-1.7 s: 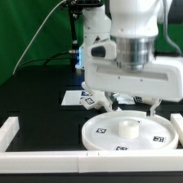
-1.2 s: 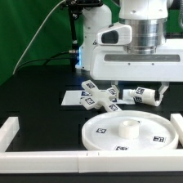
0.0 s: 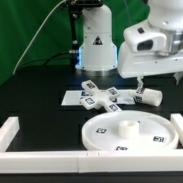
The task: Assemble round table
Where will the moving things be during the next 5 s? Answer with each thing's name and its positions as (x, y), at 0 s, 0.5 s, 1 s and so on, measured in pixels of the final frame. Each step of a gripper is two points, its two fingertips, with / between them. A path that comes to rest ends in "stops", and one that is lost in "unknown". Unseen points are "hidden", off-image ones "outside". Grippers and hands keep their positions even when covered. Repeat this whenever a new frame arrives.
white cylindrical table leg: (147, 96) (147, 96) (147, 96) (147, 96) (147, 97) (147, 97) (148, 96) (150, 91) (152, 86) (154, 79) (155, 72)
gripper: (146, 88)/(171, 84) (148, 90)/(173, 88) (149, 93)/(173, 94) (145, 91)/(168, 94) (144, 93)/(167, 96) (144, 94)/(166, 97) (141, 93)/(164, 97) (146, 94)/(159, 96) (146, 92)/(160, 94) (147, 71)/(165, 72) (151, 71)/(169, 71)

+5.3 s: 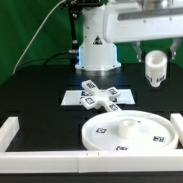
white cylindrical table leg: (156, 67) (158, 64) (136, 78) (132, 84) (135, 97) (130, 100) (130, 102) (131, 101) (130, 101) (129, 102) (128, 104)
gripper: (146, 60)/(166, 58) (147, 52)/(168, 49) (115, 56)/(136, 56) (123, 67)/(143, 67) (124, 80)/(144, 80) (120, 83)/(140, 83) (119, 85)/(140, 86) (121, 83)/(141, 84) (117, 79)/(137, 80) (120, 83)/(140, 83) (120, 90)/(139, 91)

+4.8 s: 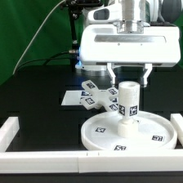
white cylindrical table leg: (129, 102) (128, 107) (128, 107) (129, 107) (129, 107) (128, 107) (129, 108) (130, 108) (128, 109) stops
gripper: (119, 86)/(139, 86) (119, 91)/(139, 92) (117, 93)/(145, 93) (119, 95)/(151, 93) (112, 98)/(144, 96) (118, 98)/(138, 97) (121, 97)/(139, 100) (127, 97)/(137, 102) (123, 97)/(137, 103) (117, 98)/(146, 101) (113, 101)/(146, 99)

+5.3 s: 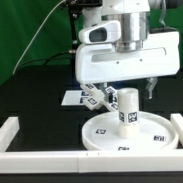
gripper: (113, 102)/(144, 98) (120, 100)/(139, 97) (121, 99)/(141, 99) (122, 98)/(134, 101) (123, 97)/(136, 102) (122, 97)/(151, 99) (114, 103)/(146, 100) (115, 104)/(141, 101) (119, 103)/(138, 103) (122, 101)/(132, 105) (118, 100)/(136, 106)

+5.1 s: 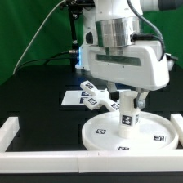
gripper: (116, 101)/(139, 106) (113, 103)/(144, 103) (114, 106)/(143, 101) (115, 106)/(142, 100) (119, 104)/(139, 102) (120, 102)/(138, 104) (126, 100)/(136, 106) (125, 100)/(136, 107) (120, 101)/(147, 105) (118, 104)/(150, 102) (114, 106)/(143, 101)

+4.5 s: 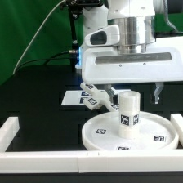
gripper: (118, 104)/(150, 102) (114, 106)/(143, 101) (120, 103)/(141, 99) (121, 102)/(140, 100) (120, 102)/(140, 103) (122, 100)/(137, 104) (126, 99)/(134, 105) (128, 99)/(132, 106) (127, 76)/(136, 81) (128, 74)/(138, 79) (117, 74)/(138, 76)

